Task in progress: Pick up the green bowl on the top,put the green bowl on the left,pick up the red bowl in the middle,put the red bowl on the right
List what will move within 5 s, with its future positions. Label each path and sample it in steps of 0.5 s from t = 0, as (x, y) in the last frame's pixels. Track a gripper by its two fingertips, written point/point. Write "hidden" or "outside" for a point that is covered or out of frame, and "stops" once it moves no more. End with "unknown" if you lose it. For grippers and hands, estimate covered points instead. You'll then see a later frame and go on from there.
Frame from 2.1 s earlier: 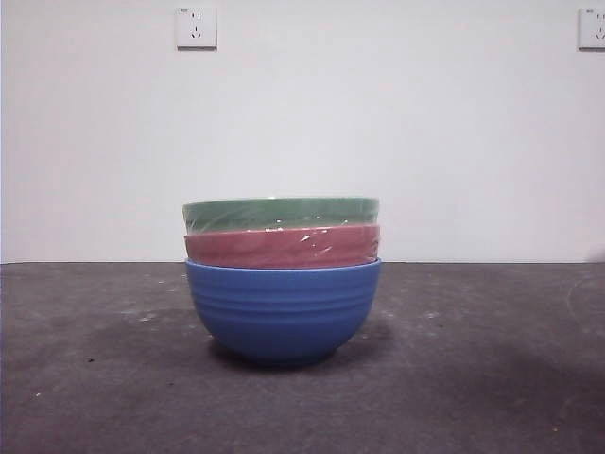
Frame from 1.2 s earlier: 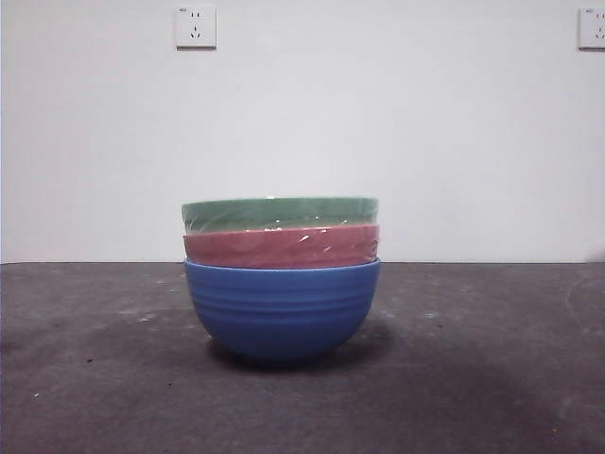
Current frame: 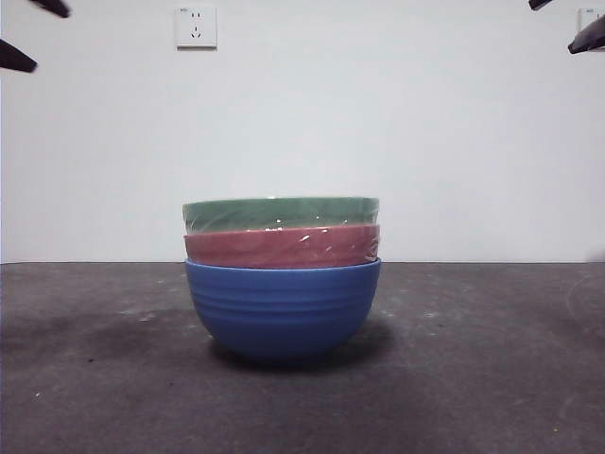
green bowl: (282, 253) (282, 253) (282, 253) (282, 250) (280, 220) (227, 143) (96, 200) (89, 303) stops
red bowl: (283, 281) (283, 281) (283, 281) (284, 279) (287, 277) (293, 281) (293, 281) (293, 281) (293, 281) (294, 262) (295, 224)
blue bowl: (283, 311) (283, 311) (283, 311) (284, 310) (287, 310) (293, 313) (293, 313) (293, 313) (293, 313) (298, 306) (307, 292)
left gripper: (36, 67)/(68, 14) (128, 108)/(181, 65) (166, 191)/(221, 176) (186, 220)/(220, 216) (202, 191)/(212, 191) (146, 108)/(158, 108) (14, 169)/(26, 169) (5, 267)/(42, 264) (0, 154)/(53, 135) (0, 53)/(41, 21) (0, 60)/(37, 27)
right gripper: (531, 8)/(570, 50) (531, 8)/(570, 50) (532, 9)/(571, 52) (532, 9)/(571, 53) (532, 10)/(571, 53) (533, 10)/(572, 54) (533, 11)/(572, 54) (501, 14)/(545, 66) (409, 108)/(463, 143) (359, 194)/(404, 200) (371, 184)/(389, 185)

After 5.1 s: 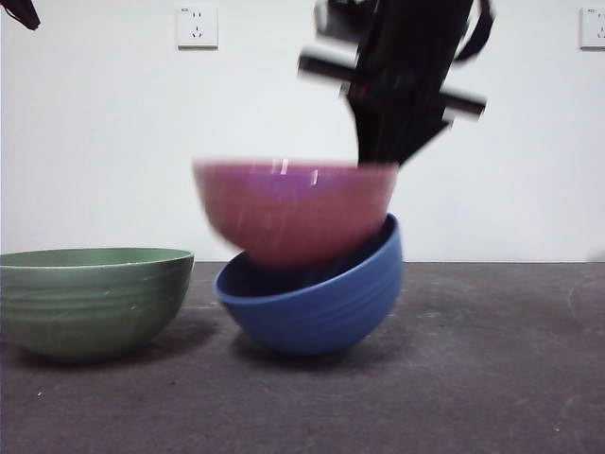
red bowl: (296, 213) (523, 94) (557, 271) (509, 306) stops
blue bowl: (310, 288) (338, 303) (337, 302) (312, 297) stops
left gripper: (0, 62)/(36, 28) (0, 62)/(38, 27) (0, 62)/(38, 27) (0, 60)/(41, 25) (0, 45)/(19, 4) outside outside outside outside outside outside
right gripper: (374, 181)/(385, 181) (603, 44)/(603, 44) (603, 233)/(603, 233) (541, 267)/(585, 260) outside outside outside outside outside outside outside

